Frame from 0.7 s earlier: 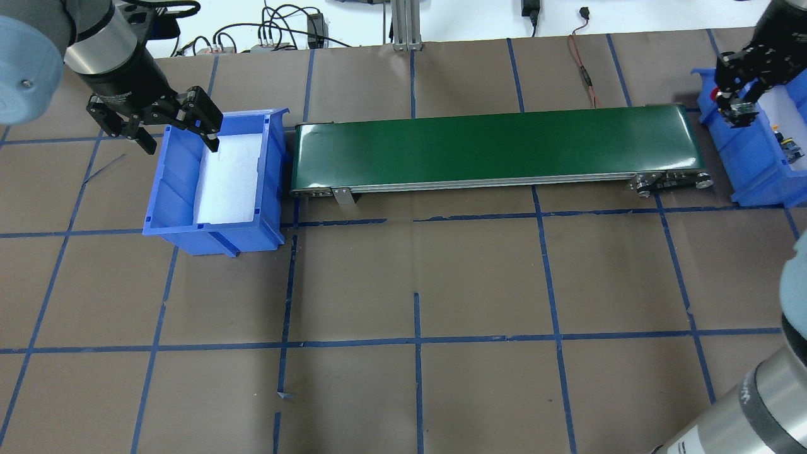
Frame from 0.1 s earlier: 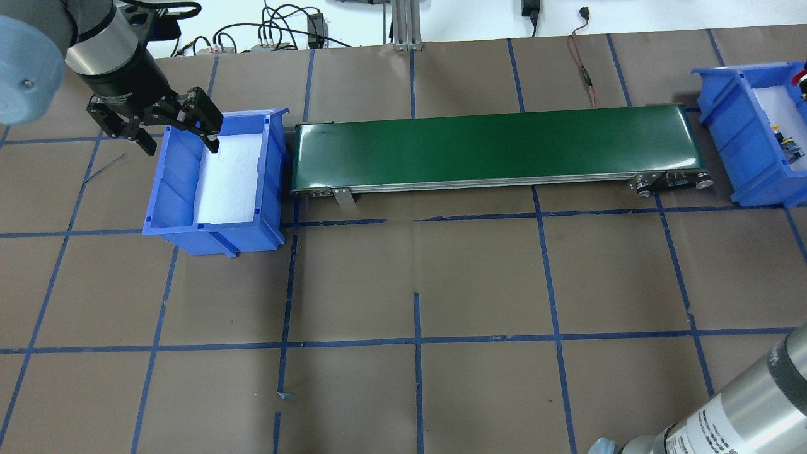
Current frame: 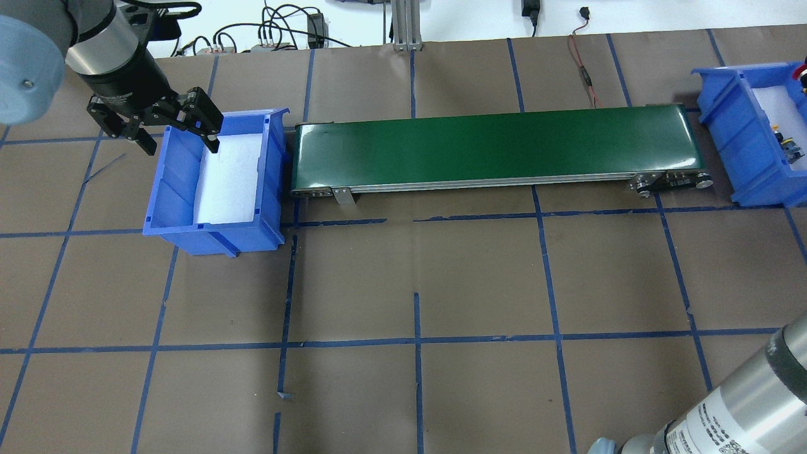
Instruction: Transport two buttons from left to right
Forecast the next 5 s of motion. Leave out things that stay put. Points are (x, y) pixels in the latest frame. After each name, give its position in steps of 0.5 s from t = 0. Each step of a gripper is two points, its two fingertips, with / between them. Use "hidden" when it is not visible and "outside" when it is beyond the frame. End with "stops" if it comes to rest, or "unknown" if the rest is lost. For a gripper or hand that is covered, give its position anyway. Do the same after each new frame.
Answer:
red-capped push button: (806, 78) (798, 81) (787, 88) (776, 98) (773, 101) (769, 104) stops
robot's right gripper: outside (797, 79)/outside (783, 88)/(804, 84) (771, 97)/(790, 93) (766, 100)/(785, 96) (765, 101)/(785, 97) (765, 100)/(789, 95) (762, 68)/(788, 61) (698, 36)/(732, 25) (638, 42)/(689, 31) (602, 133)/(658, 119)

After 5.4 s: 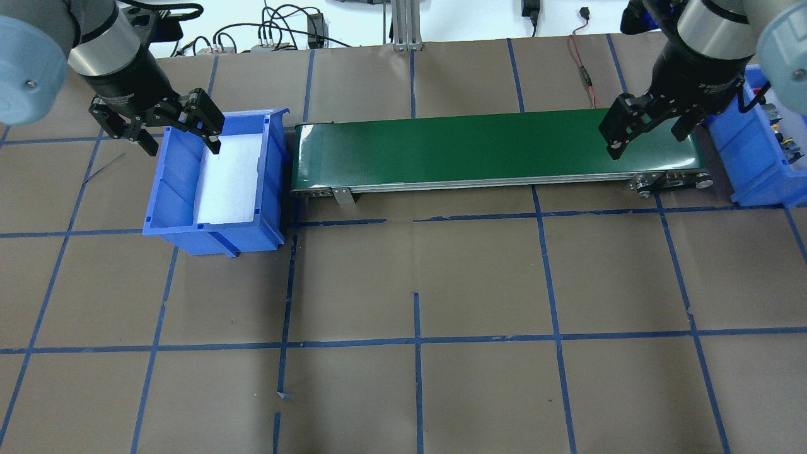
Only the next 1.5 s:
robot's right gripper: (613, 155)/(673, 139) (621, 137)/(686, 120) (601, 132)/(666, 113) (600, 132)/(664, 112)

